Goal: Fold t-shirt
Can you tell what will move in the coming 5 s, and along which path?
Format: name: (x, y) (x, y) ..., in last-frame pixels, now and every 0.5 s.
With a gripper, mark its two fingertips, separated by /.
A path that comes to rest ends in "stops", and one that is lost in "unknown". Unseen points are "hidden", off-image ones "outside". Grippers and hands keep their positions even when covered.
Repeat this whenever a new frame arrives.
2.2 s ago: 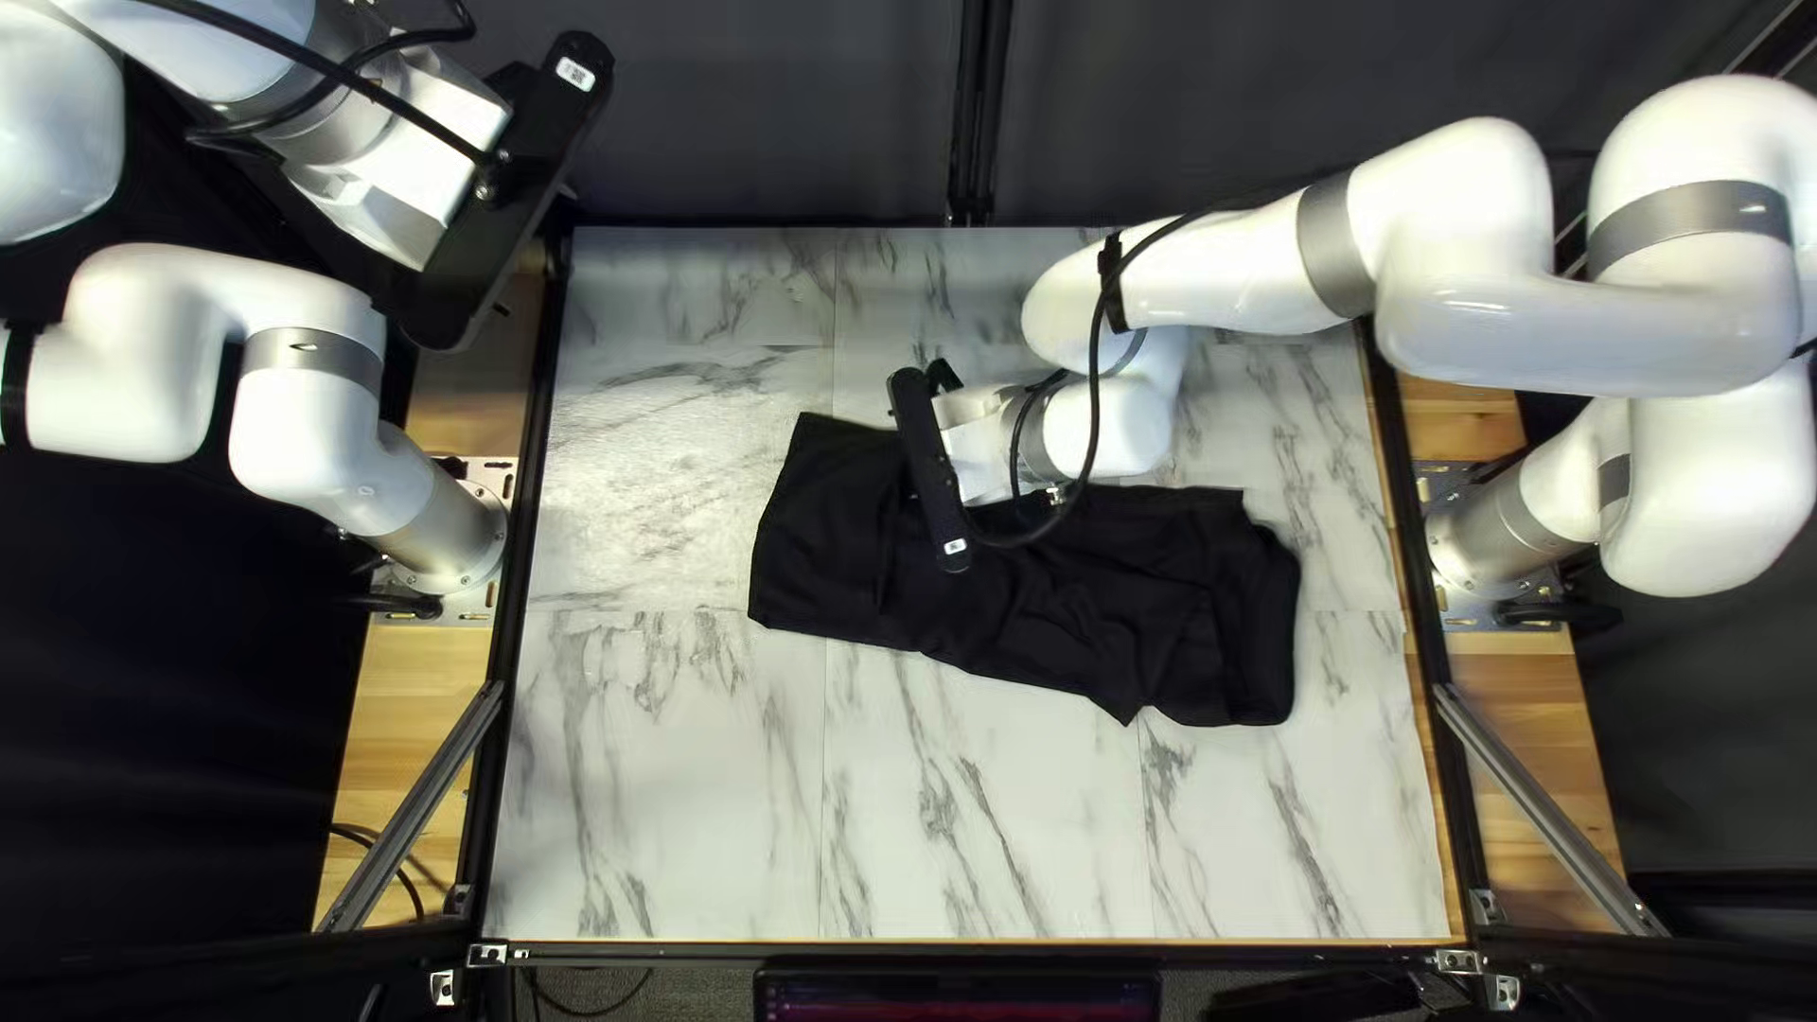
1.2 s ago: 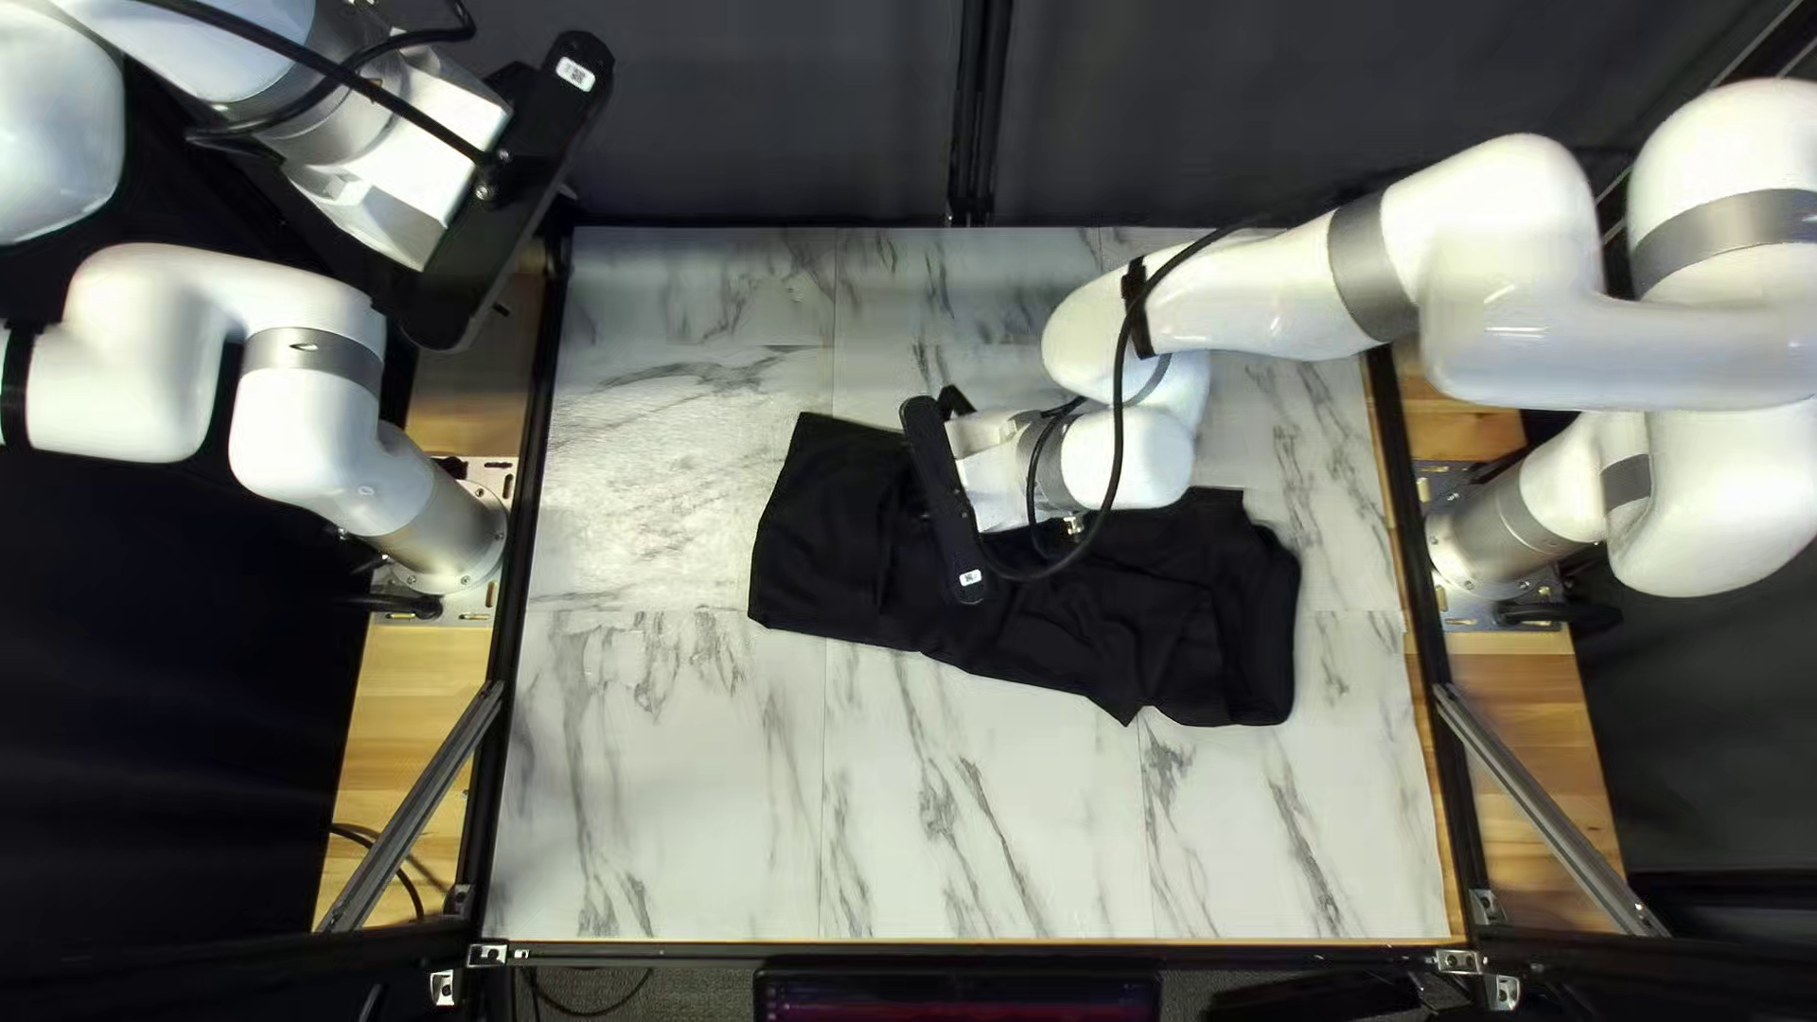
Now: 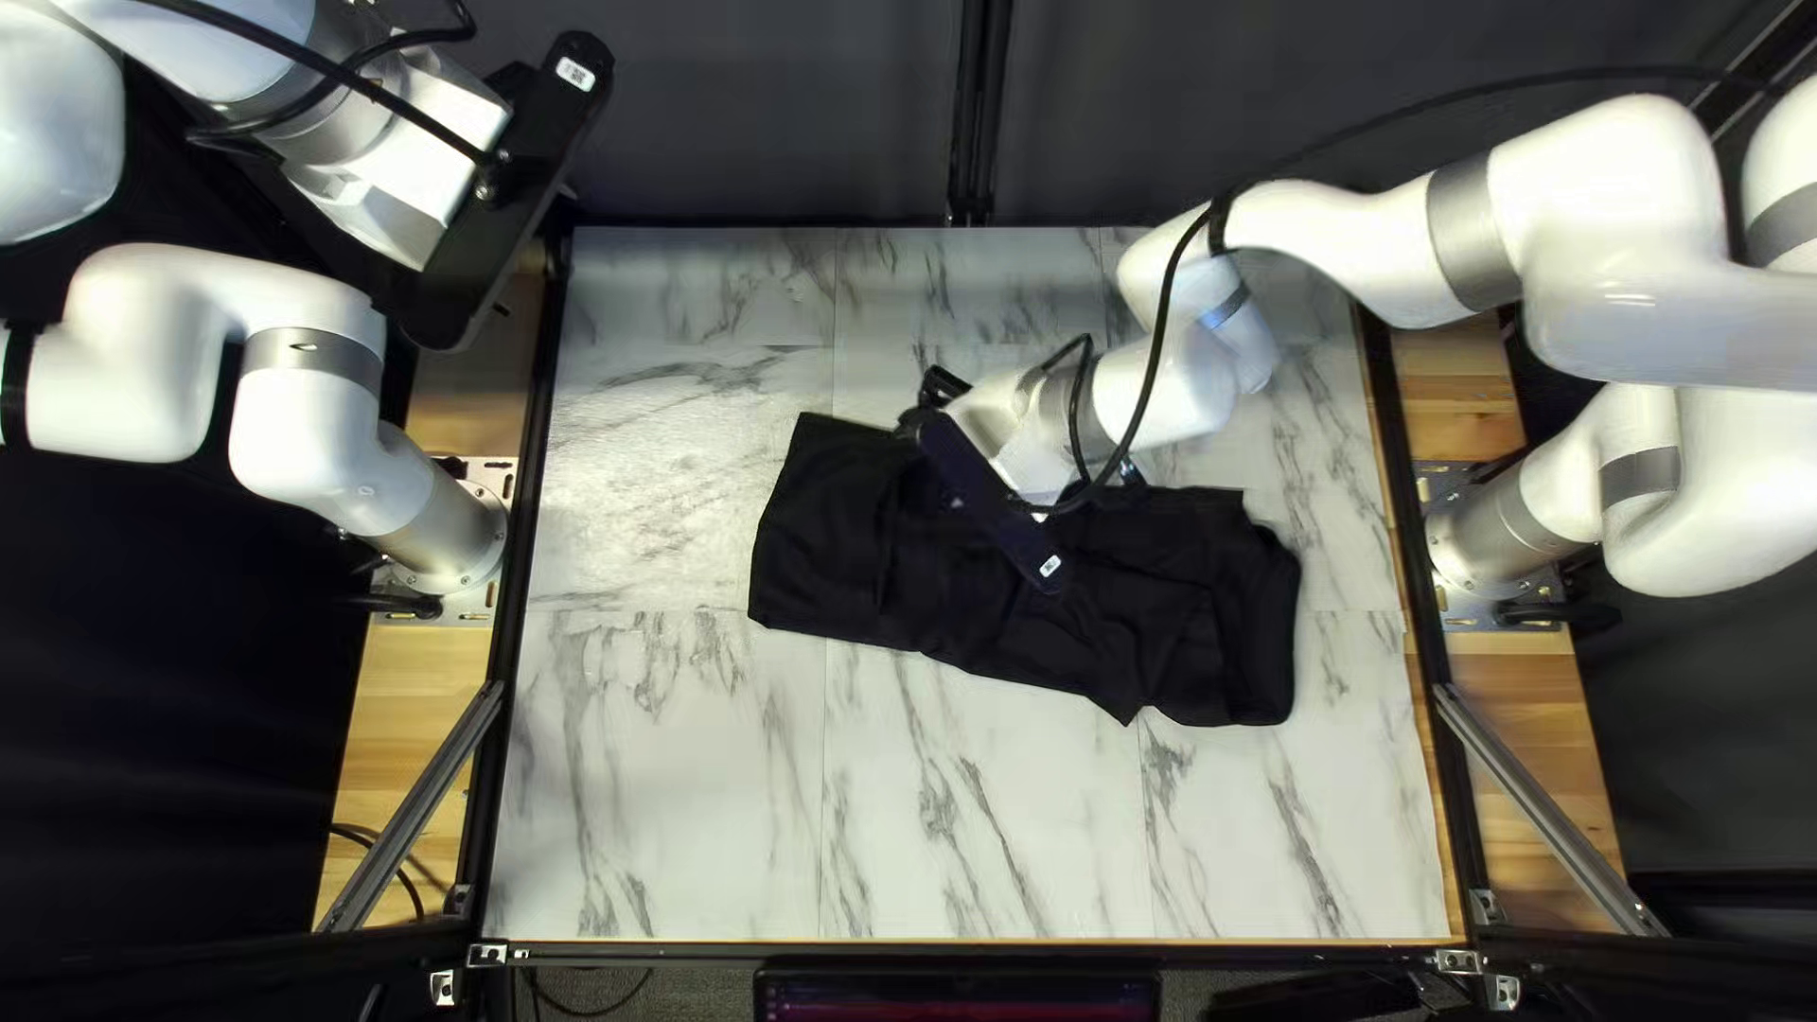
right gripper: (894, 426)/(943, 494) (887, 412)/(919, 464) (889, 432)/(906, 476) (872, 470)/(886, 504) (861, 480)/(875, 506) (852, 488)/(866, 507) (835, 485)/(851, 505) (811, 496)/(827, 515) (818, 516)/(831, 532) (826, 522)/(835, 534) (857, 527)/(865, 537)

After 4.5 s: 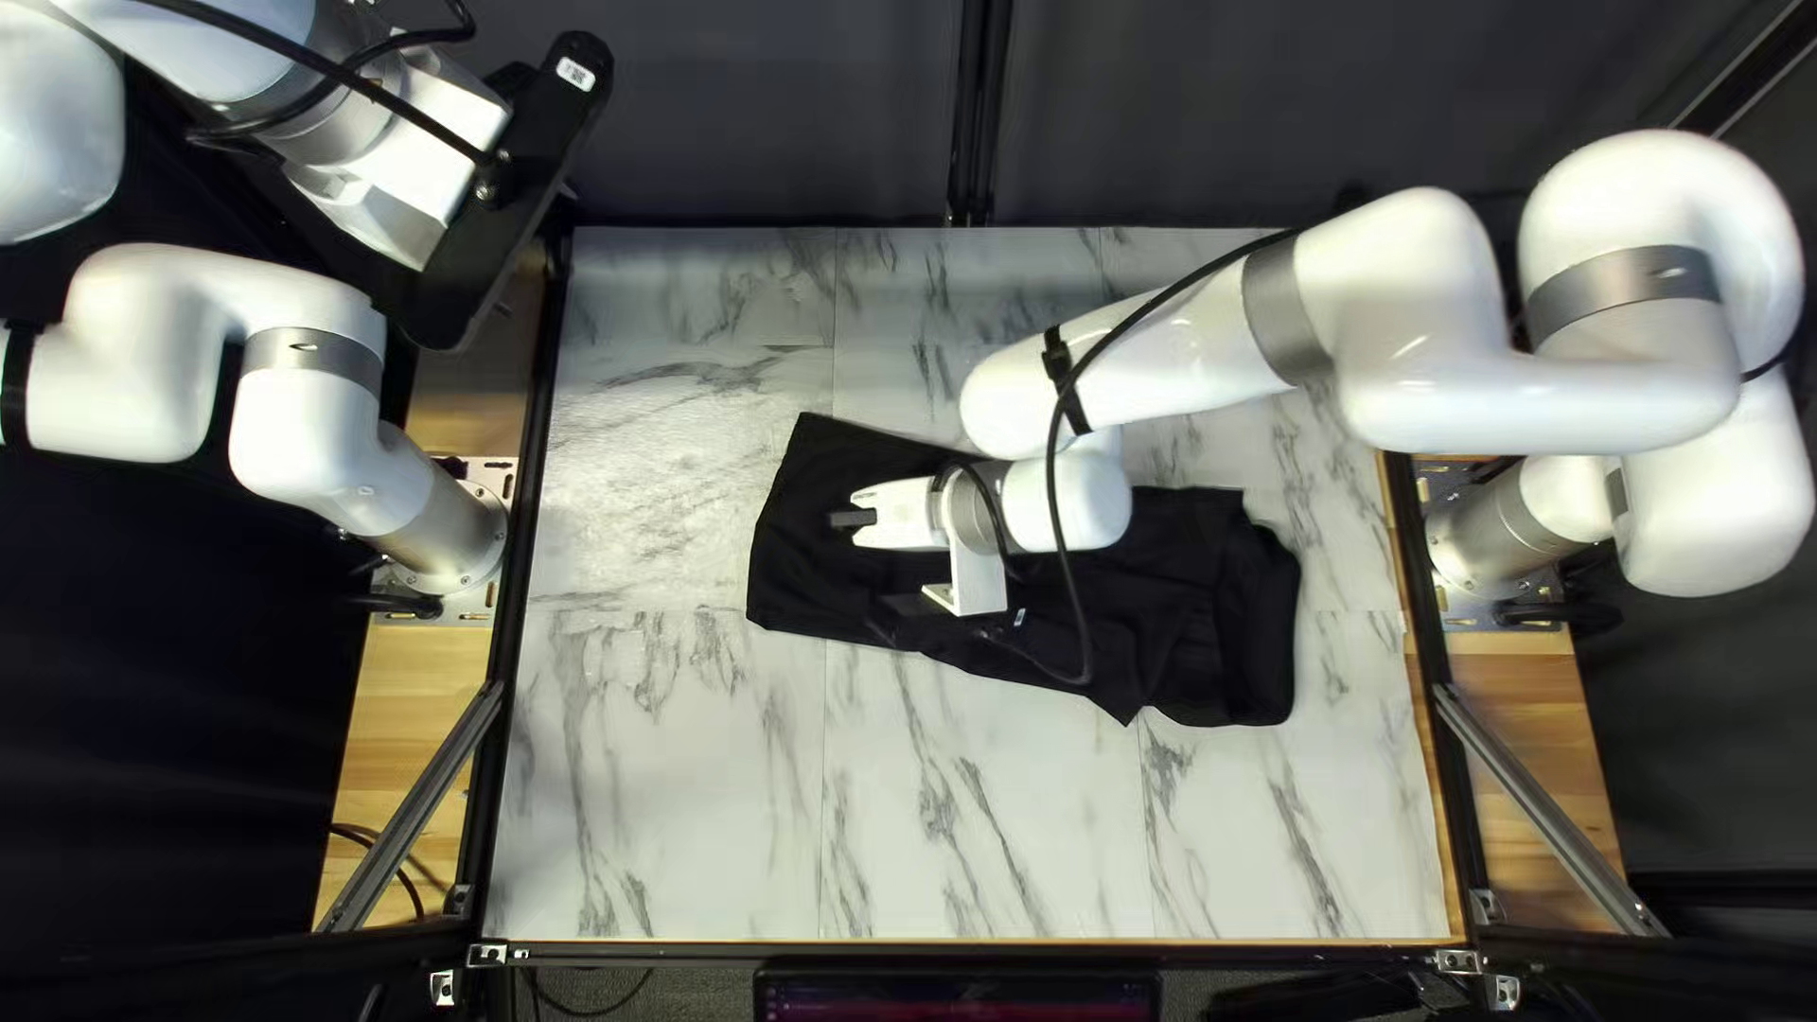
right gripper: (826, 522)/(835, 534) (858, 527)/(866, 537) (890, 531)/(897, 540) (901, 545)/(908, 553) (884, 570)/(895, 578) (865, 598)/(879, 604) (849, 611)/(861, 615) (844, 604)/(853, 609) (856, 585)/(863, 591) (872, 565)/(878, 571) (890, 573)/(896, 579)

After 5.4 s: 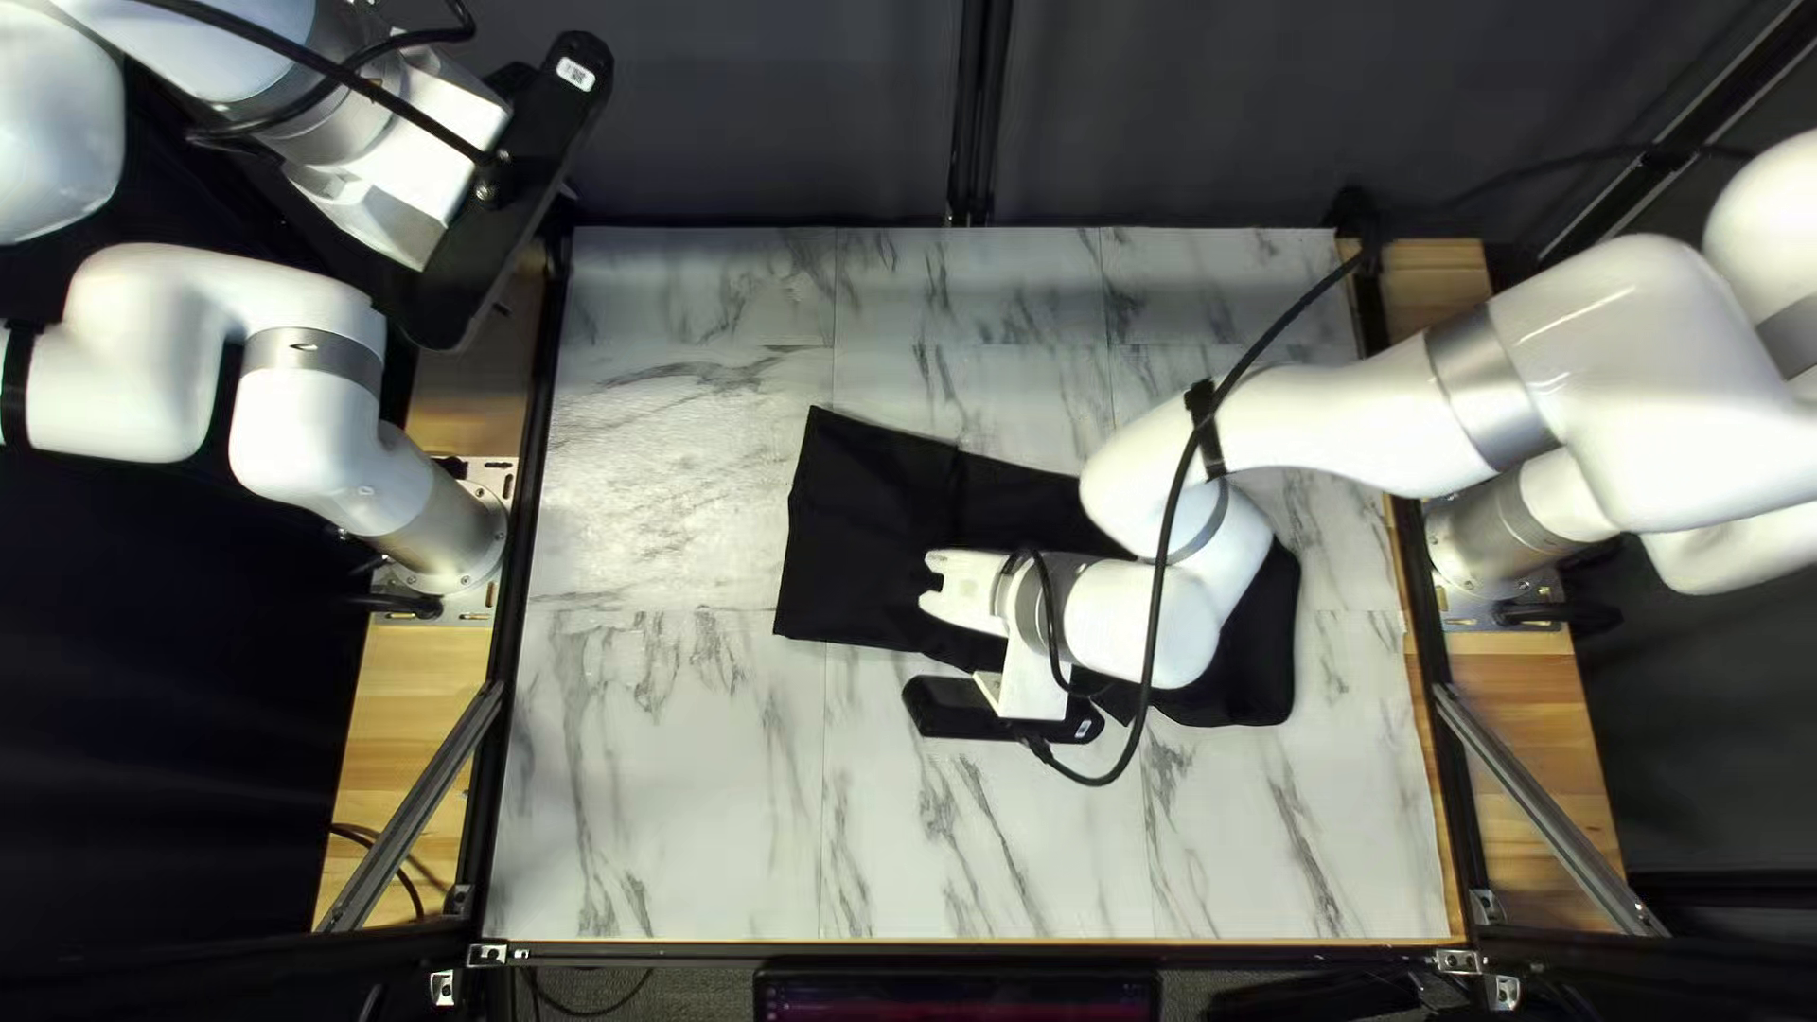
right gripper: (903, 579)/(908, 585) (901, 605)/(909, 611) (920, 596)/(926, 602) (884, 602)/(893, 607) (866, 622)/(877, 625) (877, 596)/(889, 602) (888, 571)/(902, 580) (896, 547)/(910, 559) (891, 530)/(905, 543) stops

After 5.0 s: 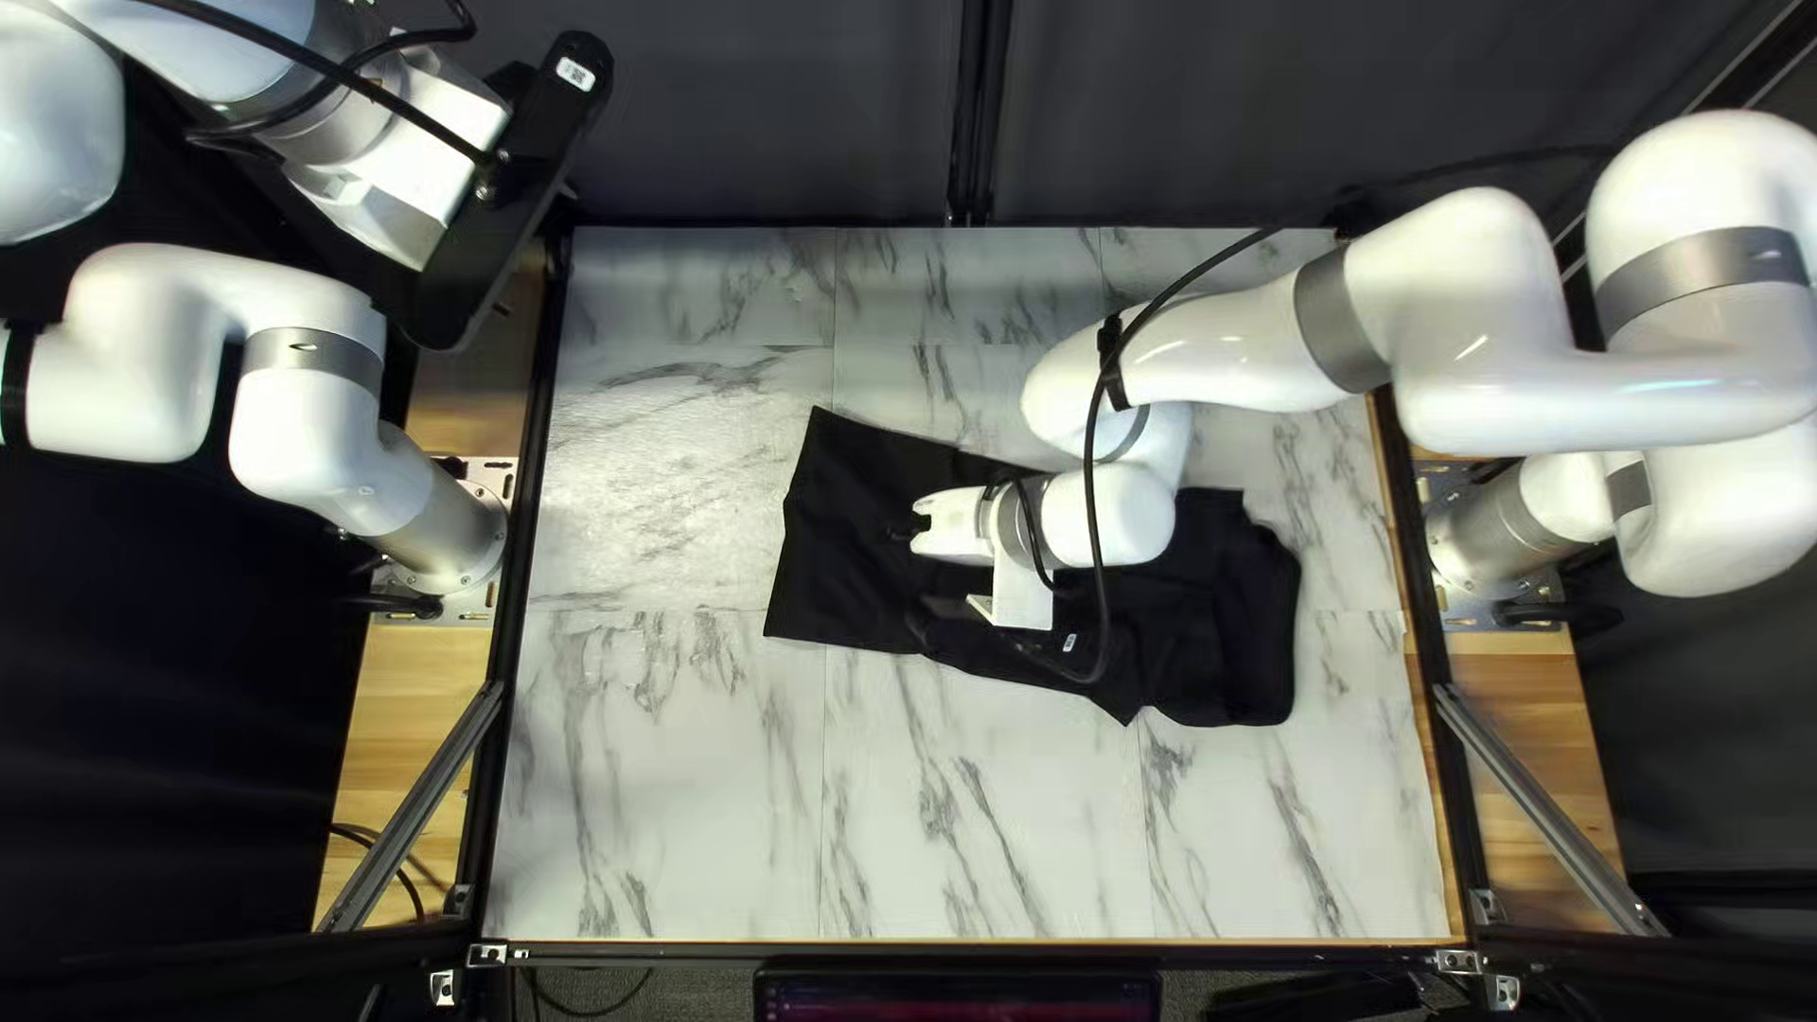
right gripper: (883, 525)/(894, 537) (881, 525)/(888, 533) (872, 513)/(878, 522) (867, 504)/(873, 513) (871, 510)/(876, 519) (874, 516)/(880, 524) (867, 519)/(873, 528) (871, 533)/(876, 542) (893, 542)/(898, 550) (906, 550)/(911, 559) (923, 544)/(930, 553)

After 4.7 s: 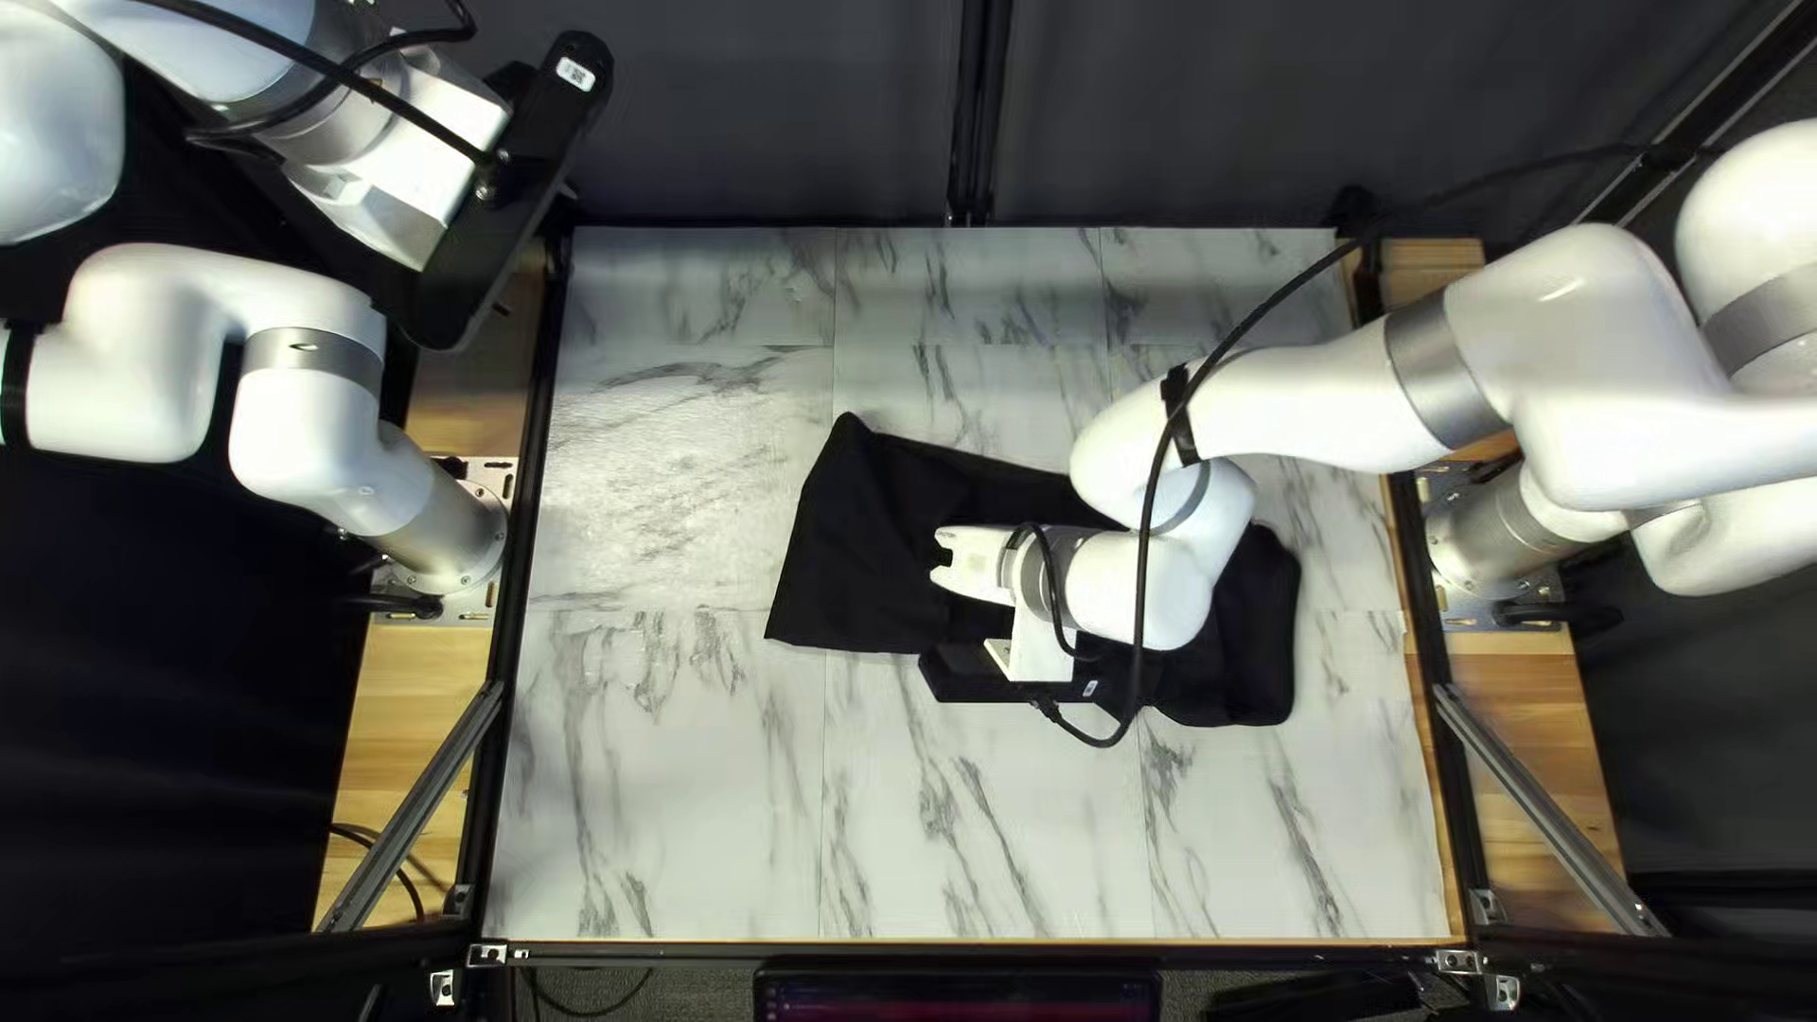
right gripper: (911, 554)/(917, 562) (933, 536)/(941, 547) (954, 518)/(964, 531) (951, 496)/(962, 512) (934, 474)/(945, 494) (915, 441)/(926, 467) (911, 431)/(923, 460) (915, 447)/(926, 473) (919, 462)/(930, 485) (919, 473)/(930, 494) (917, 483)/(928, 503)

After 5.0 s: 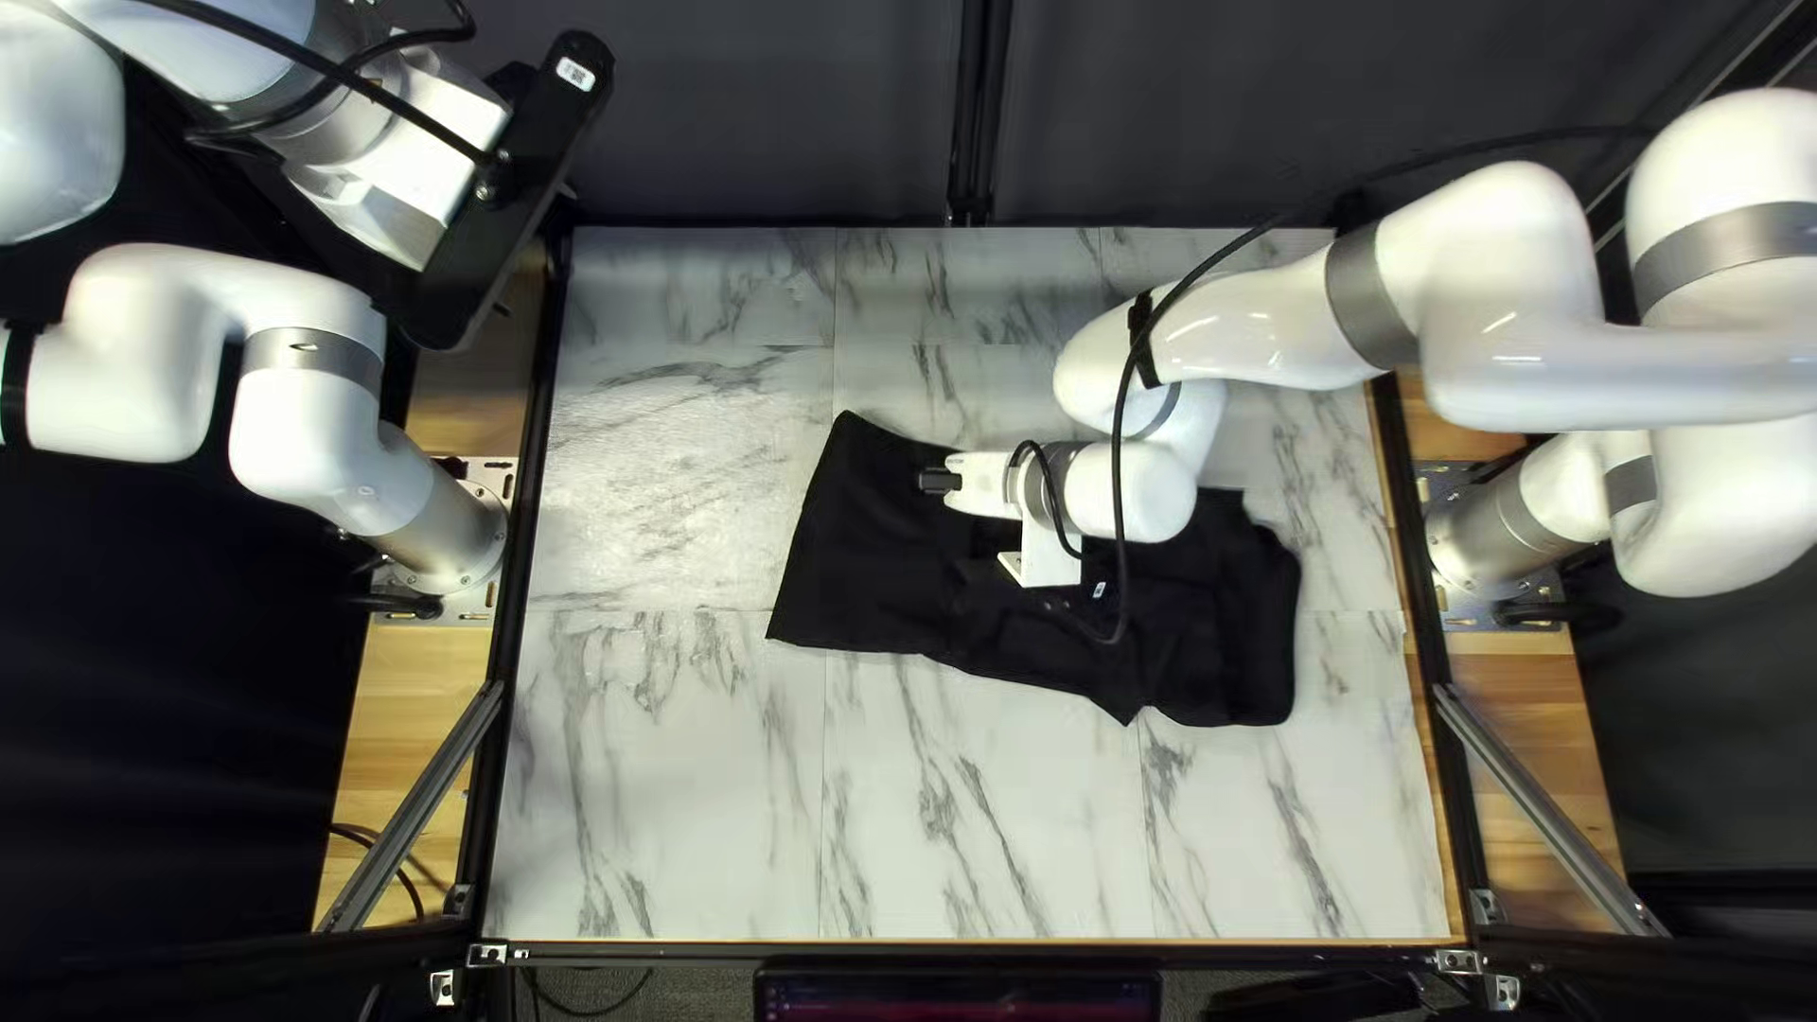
right gripper: (917, 483)/(928, 503) (915, 484)/(927, 503) (917, 484)/(928, 501) (930, 480)/(939, 492) (943, 475)/(949, 484) (955, 474)/(960, 483) (979, 485)/(985, 494) (1022, 503)/(1028, 511) (1058, 509)/(1064, 518) (1059, 504)/(1065, 514) (1044, 498)/(1052, 509)

